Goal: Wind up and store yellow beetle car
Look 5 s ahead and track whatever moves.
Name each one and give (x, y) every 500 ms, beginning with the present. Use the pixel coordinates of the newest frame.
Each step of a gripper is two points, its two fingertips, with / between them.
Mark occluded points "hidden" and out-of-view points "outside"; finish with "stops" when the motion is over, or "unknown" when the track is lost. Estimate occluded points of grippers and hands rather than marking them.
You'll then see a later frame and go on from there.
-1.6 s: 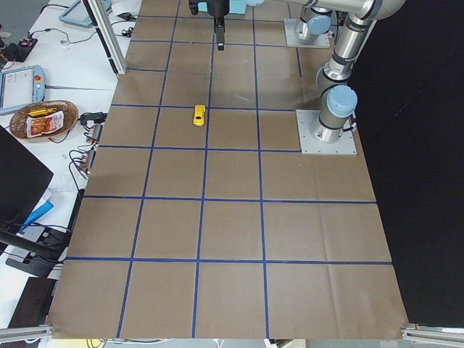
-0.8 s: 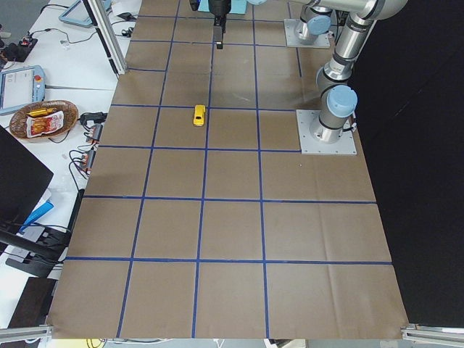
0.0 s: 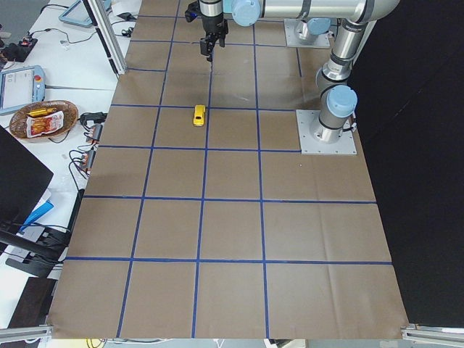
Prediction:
robot's left gripper: (211, 61)/(223, 48) (193, 78)/(211, 70) (184, 95)/(204, 92) (185, 107)/(203, 105) (188, 112)/(206, 110) (190, 114)/(207, 113) (192, 115)/(206, 114) (194, 114)/(203, 114) (195, 113)/(204, 113) (198, 114)/(207, 114) (199, 116)/(208, 115)

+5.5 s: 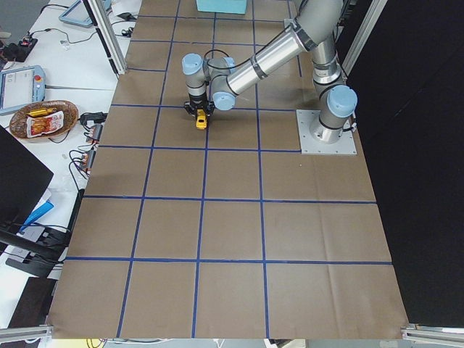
yellow toy beetle car: (202, 119) (200, 127) (200, 135) (199, 143) (199, 148) (200, 135) (202, 118) hidden hidden hidden hidden
robot's left gripper: (198, 119)/(207, 119) (197, 126)/(206, 126) (196, 134)/(206, 134) (196, 142)/(206, 142) (195, 148)/(205, 148) (192, 148)/(206, 147) (182, 140)/(202, 140) (181, 116)/(200, 111) (189, 80)/(204, 71) (210, 65)/(217, 50) (212, 63)/(213, 49)

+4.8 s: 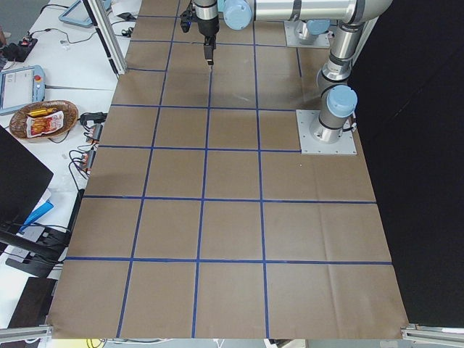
robot's left gripper: (212, 64)/(214, 50) (216, 61)/(217, 47) (219, 60)/(220, 47) stops
robot's right gripper: outside outside outside outside outside outside outside (199, 4)/outside (198, 11)/(211, 8) (200, 18)/(213, 15) (199, 19)/(211, 17)

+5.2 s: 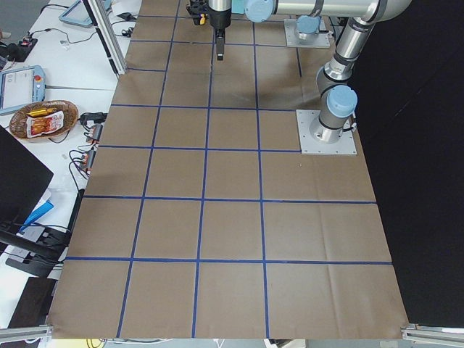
yellow toy beetle car: (202, 18) (202, 12) (202, 6) (202, 3) hidden hidden hidden hidden hidden hidden hidden
robot's right gripper: (199, 20)/(208, 19) (198, 20)/(205, 19) (195, 13)/(203, 11) (199, 2)/outside outside outside outside outside outside outside outside

